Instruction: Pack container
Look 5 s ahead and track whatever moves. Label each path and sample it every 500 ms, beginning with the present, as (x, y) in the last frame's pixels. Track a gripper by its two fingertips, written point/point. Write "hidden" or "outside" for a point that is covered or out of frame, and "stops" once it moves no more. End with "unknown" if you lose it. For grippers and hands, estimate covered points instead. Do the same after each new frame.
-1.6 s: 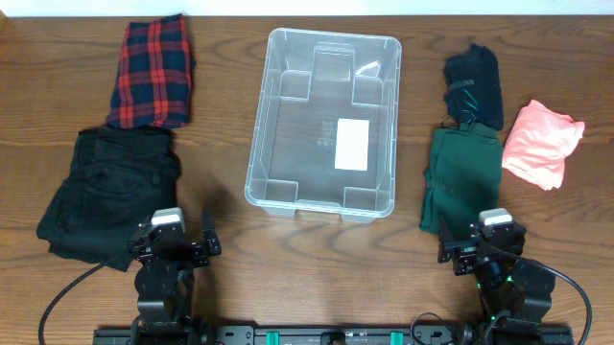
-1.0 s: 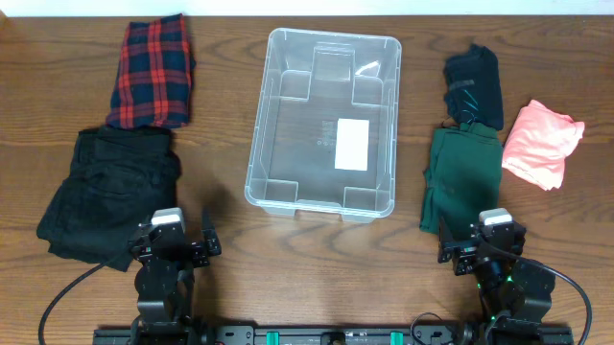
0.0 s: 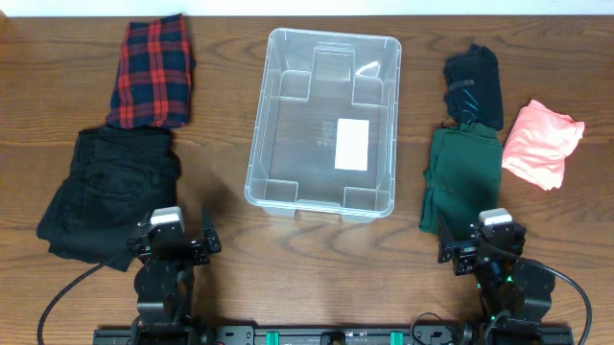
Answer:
black folded garment: (117, 197) (117, 197) (117, 197) (117, 197) (117, 197) (117, 197) (117, 197) (119, 197) (128, 186) (144, 119) (210, 62)
robot's left gripper: (150, 214)/(201, 206) (140, 187)/(195, 179) (100, 104)/(163, 88) (12, 207)/(50, 156) (33, 245)/(44, 196) (32, 267)/(45, 219) (38, 271)/(51, 224) (70, 250)/(77, 215) (80, 211)/(80, 207) (100, 123)/(103, 121) (192, 52)/(196, 52)

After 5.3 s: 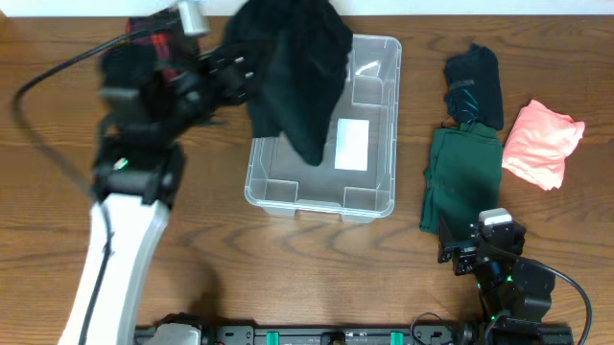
black folded garment: (291, 67) (323, 62) (346, 73) (348, 91) (339, 106) (330, 117) stops
clear plastic bin: (324, 125) (328, 116) (335, 110) stops
robot's left gripper: (266, 41)/(270, 40) (296, 38)/(299, 35) (320, 68)/(323, 64) (307, 90)/(311, 86) (290, 93)/(320, 67) (270, 80)/(316, 77) (270, 91)/(295, 93) (278, 121)/(292, 123) (260, 113)/(280, 115) (215, 95)/(253, 98) (236, 116)/(263, 123)

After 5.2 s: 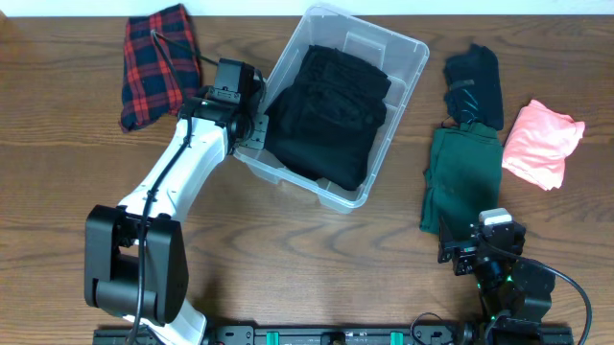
black folded garment: (330, 118) (317, 103) (314, 106) (311, 111) stops
red and navy plaid garment: (161, 67) (161, 67) (161, 67) (161, 67) (161, 67) (161, 67) (161, 67) (161, 67) (166, 62) (173, 53) (180, 44)
clear plastic bin: (334, 108) (319, 94) (318, 97) (314, 101) stops
robot's left gripper: (243, 129)/(255, 131) (248, 147)/(255, 145) (244, 164)/(254, 164) (232, 157)/(257, 158) (134, 97)/(190, 86) (101, 76)/(128, 53) (111, 91)/(126, 65) (107, 116)/(122, 85) (132, 109)/(149, 82) (157, 94)/(168, 80) (167, 63)/(167, 62)

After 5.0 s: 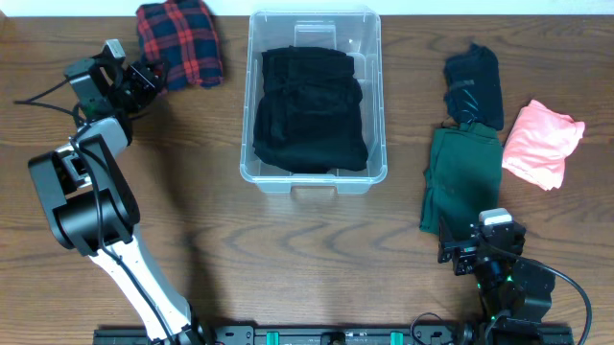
red and navy plaid garment: (179, 45) (182, 31) (246, 13) (326, 29) (354, 17) (365, 50) (333, 76) (329, 95) (335, 103) (334, 104) (333, 107)
robot's left gripper: (166, 63)/(166, 62) (163, 39)/(164, 38) outside (311, 11)/(313, 11) outside (340, 42)/(342, 42) (299, 83)/(301, 83) (299, 122)/(301, 121) (307, 143)/(324, 136) (283, 83)/(332, 87) (311, 52)/(345, 66)

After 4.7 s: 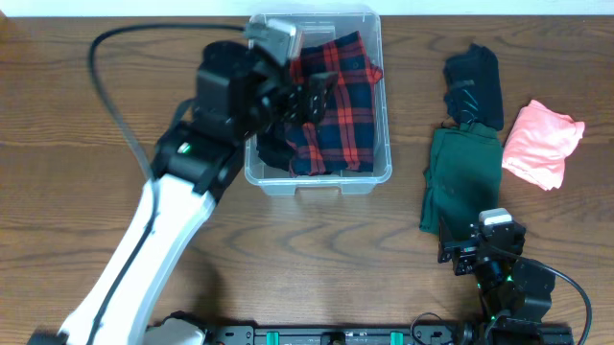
red and navy plaid garment: (334, 104) (332, 110) (332, 115) (332, 119) (335, 121) (334, 121) (334, 124) (334, 127) (330, 125) stops
robot's left gripper: (291, 54)/(334, 71) (314, 83)/(342, 92) (314, 91)/(341, 96) (293, 120)/(322, 123) (297, 148)/(322, 150) (313, 86)/(341, 91) (331, 62)/(356, 68) (333, 90)/(356, 96) (322, 69)/(353, 77) (155, 113)/(196, 102) (96, 146)/(147, 118)
robot's right gripper: (440, 217)/(491, 210) (440, 217)/(491, 210) (440, 217)/(491, 210) (440, 217)/(491, 210) (440, 217)/(491, 210) (440, 217)/(491, 210) (440, 217)/(491, 210) (440, 217)/(491, 210) (440, 217)/(491, 210) (441, 212)/(492, 204) (447, 185)/(494, 185)

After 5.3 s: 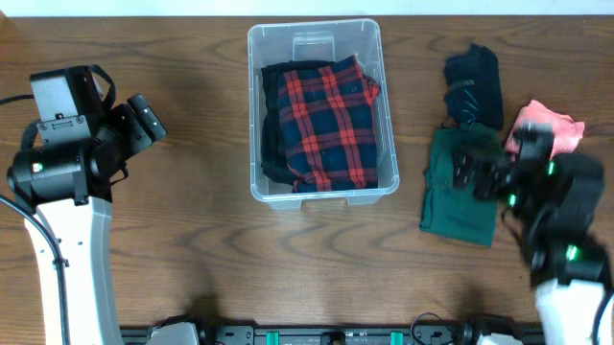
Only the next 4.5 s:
pink folded garment: (542, 144) (542, 144) (542, 144) (541, 143) (539, 141) (518, 121) (483, 89) (449, 56) (370, 77) (313, 115)
robot's right gripper: (454, 143)/(502, 148) (511, 122)/(548, 149) (558, 154)/(574, 189) (551, 166)/(568, 200) (539, 145)/(556, 174) (530, 155)/(536, 165) (536, 135)/(537, 136) (466, 70)/(467, 70) (319, 107)/(320, 107) (307, 137)/(314, 137)

